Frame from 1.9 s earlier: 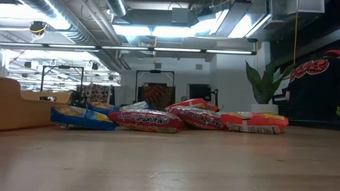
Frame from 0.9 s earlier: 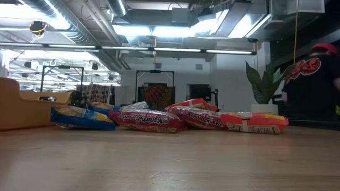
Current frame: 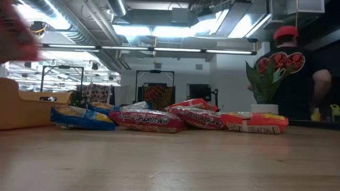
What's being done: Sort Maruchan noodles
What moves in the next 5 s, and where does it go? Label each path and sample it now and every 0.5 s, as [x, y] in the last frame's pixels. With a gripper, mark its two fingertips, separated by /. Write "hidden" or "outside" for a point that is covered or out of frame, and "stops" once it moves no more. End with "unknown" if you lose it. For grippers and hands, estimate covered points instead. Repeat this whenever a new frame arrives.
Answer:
robot's left gripper: outside outside outside outside outside outside outside outside [167, 45]/[169, 37] [175, 75]/[179, 66] [178, 89]/[183, 81]
robot's right gripper: outside outside outside outside outside outside outside [226, 24]/[240, 28] [213, 77]/[227, 83] [204, 99]/[217, 105] [197, 105]/[209, 112]

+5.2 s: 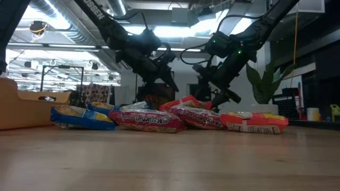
orange ramen packet: [186, 106] [184, 108] [183, 109] [172, 97] [154, 75] [119, 47] [28, 3] [2, 8] hidden hidden hidden
robot's left gripper: [172, 98]/[178, 91] [164, 108]/[171, 102] [166, 111]/[172, 105] [167, 100]/[173, 93] [160, 56]/[165, 47] outside outside outside outside outside outside
robot's right gripper: [194, 102]/[206, 110] [191, 107]/[204, 116] [186, 104]/[197, 114] [192, 107]/[192, 107] [180, 81]/[180, 81] [146, 36]/[146, 36] outside outside outside outside outside

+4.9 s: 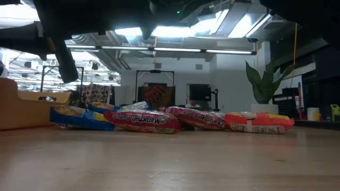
robot's left gripper: outside [72, 23]/[74, 10] [67, 48]/[69, 34] [50, 49]/[51, 34] outside outside outside outside outside outside outside
robot's right gripper: outside outside outside outside outside outside outside outside outside outside [192, 39]/[197, 40]

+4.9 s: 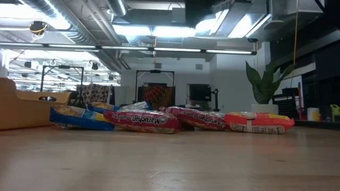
orange ramen packet: [259, 123] [259, 123] [260, 122] [253, 122] [240, 120] [226, 115] [205, 113] [198, 114] [199, 114] [200, 115] [212, 118]
dark red ramen packet: [143, 121] [143, 121] [143, 121] [141, 121] [135, 121] [121, 121] [114, 120] stops
dark red ramen packet: [195, 118] [195, 118] [195, 118] [192, 118] [186, 118] [175, 117] [167, 117] [165, 117] [165, 117] [165, 117] [171, 118]
blue ramen packet: [82, 118] [82, 118] [82, 118] [80, 118] [74, 118] [64, 118] [59, 118] stops
robot's left gripper: outside outside outside outside [160, 4]/outside [159, 1]/outside outside outside outside outside outside
robot's right gripper: [188, 27]/[193, 29] [243, 76]/[252, 71] [268, 115]/[292, 118] [250, 118]/[273, 127] [237, 112]/[254, 127] [237, 114]/[239, 115] [202, 70]/[202, 70] [186, 33]/[188, 37] [182, 67]/[190, 67] [185, 99]/[196, 92] [201, 119]/[213, 106]

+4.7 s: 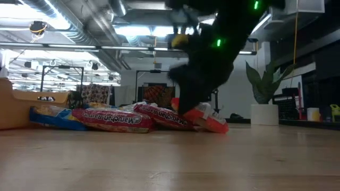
orange ramen packet: [200, 115] [218, 119] [225, 116] [173, 103] [42, 131] [38, 129] [38, 129] [37, 116] [37, 113] hidden hidden
dark red ramen packet: [165, 117] [171, 118] stops
robot's left gripper: outside outside outside outside outside outside [26, 67]/[27, 55] [30, 120]/[29, 117] [28, 131]/[28, 130] [34, 132]/[34, 131] [34, 133]/[34, 132]
robot's right gripper: [180, 115]/[192, 105] [215, 120]/[227, 107] [228, 121]/[229, 120] [180, 43]/[180, 43] outside outside outside outside/[28, 43] outside/[22, 7] outside/[25, 66] outside/[33, 99]

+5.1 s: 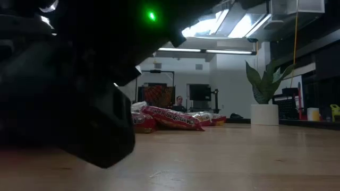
robot's left gripper: [34, 133]/[34, 132] [16, 128]/[14, 125] [41, 0]/outside outside outside outside outside outside outside outside outside
robot's right gripper: [10, 138]/[40, 96] [36, 104]/[45, 91] outside outside outside outside outside outside outside outside outside

